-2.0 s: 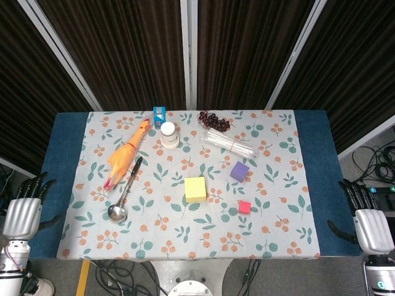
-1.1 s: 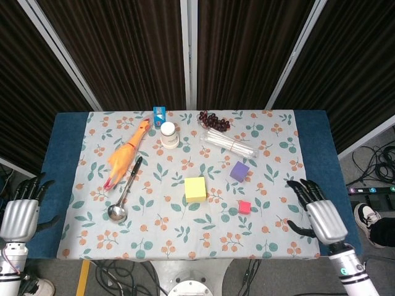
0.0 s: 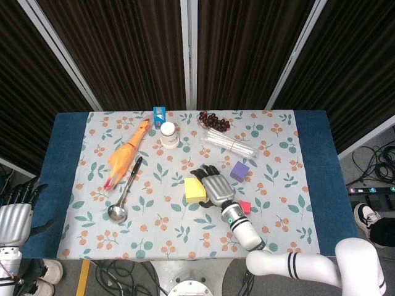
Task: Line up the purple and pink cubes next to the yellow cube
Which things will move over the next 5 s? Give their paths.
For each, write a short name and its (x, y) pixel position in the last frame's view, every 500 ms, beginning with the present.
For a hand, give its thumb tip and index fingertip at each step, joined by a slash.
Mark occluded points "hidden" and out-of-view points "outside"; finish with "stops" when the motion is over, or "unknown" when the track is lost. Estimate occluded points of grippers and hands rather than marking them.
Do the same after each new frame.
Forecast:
yellow cube: (195, 189) (194, 187) (199, 181) stops
purple cube: (239, 171) (239, 171) (239, 171) (239, 171) (239, 171) (239, 171) (242, 169) (243, 170) (242, 170) (229, 177) (220, 180)
right robot hand: (199, 202)/(190, 172) (197, 196)/(193, 173) (201, 190)/(198, 167) (214, 188)/(213, 155) (239, 185)/(241, 155) (239, 183)/(241, 155) (243, 175)/(245, 152) (245, 177)/(245, 158) (244, 176)/(244, 159) (231, 183)/(230, 167) (222, 187)/(221, 170)

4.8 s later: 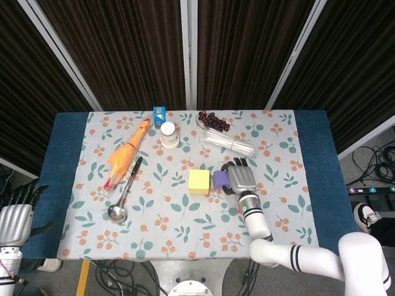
pink cube: (244, 207) hidden hidden hidden hidden (244, 207) (244, 207) (244, 207) (244, 208) (245, 203) (243, 188)
right robot hand: (223, 186)/(222, 170) (221, 187)/(219, 171) (219, 189)/(218, 173) (219, 190)/(217, 173) (220, 190)/(218, 168) (238, 194)/(231, 170) (252, 203)/(241, 185) (252, 209)/(236, 194) (251, 210)/(234, 198) (251, 207)/(238, 193) (247, 193)/(241, 177)

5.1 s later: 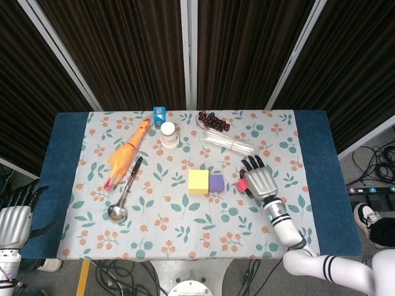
pink cube: (243, 185) (232, 184) (230, 183) (228, 183) (228, 183) (228, 183) (228, 183) (227, 183) (226, 183) (225, 184) (222, 184)
right robot hand: (246, 190)/(241, 174) (235, 189)/(232, 173) (233, 188)/(230, 172) (230, 189)/(226, 173) (230, 189)/(226, 170) (237, 194)/(233, 174) (242, 199)/(238, 180) (238, 201)/(235, 183) (236, 201)/(233, 183) (233, 201)/(231, 183) (231, 201)/(228, 183)

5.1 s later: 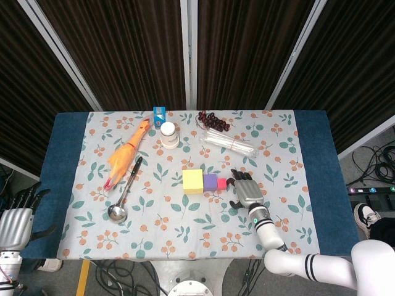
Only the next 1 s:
right robot hand: (230, 201)/(227, 183) (236, 200)/(233, 182) (286, 187)/(284, 163)

